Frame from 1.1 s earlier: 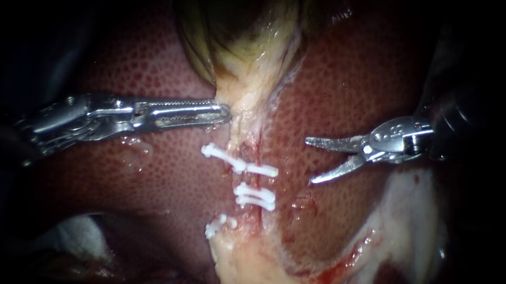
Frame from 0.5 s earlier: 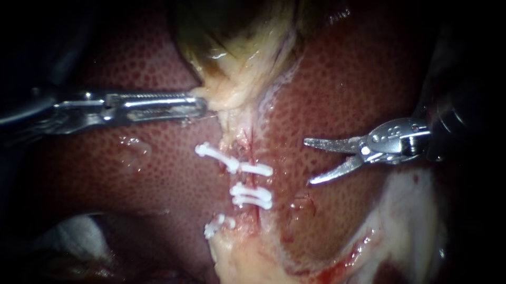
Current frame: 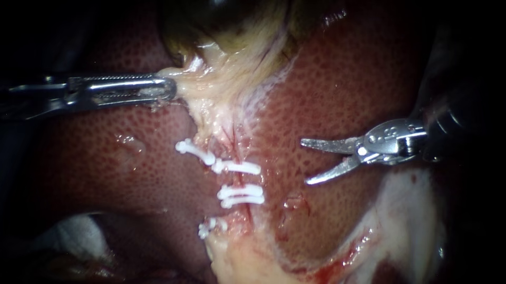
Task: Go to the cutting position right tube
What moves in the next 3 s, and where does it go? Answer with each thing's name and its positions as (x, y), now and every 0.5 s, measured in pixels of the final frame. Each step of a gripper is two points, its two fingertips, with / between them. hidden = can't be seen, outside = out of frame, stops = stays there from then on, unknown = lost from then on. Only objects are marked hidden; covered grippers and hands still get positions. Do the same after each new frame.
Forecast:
reddish tube with white clips: (241, 179) (241, 179) (241, 179) (240, 178) (236, 180) (232, 182) (230, 182)
right gripper (scissors): (301, 142)/(306, 182) (271, 154)/(271, 191) (246, 164)/(243, 198) (232, 172)/(227, 202) (218, 175)/(218, 206) (205, 176)/(209, 207) (198, 176)/(203, 206)

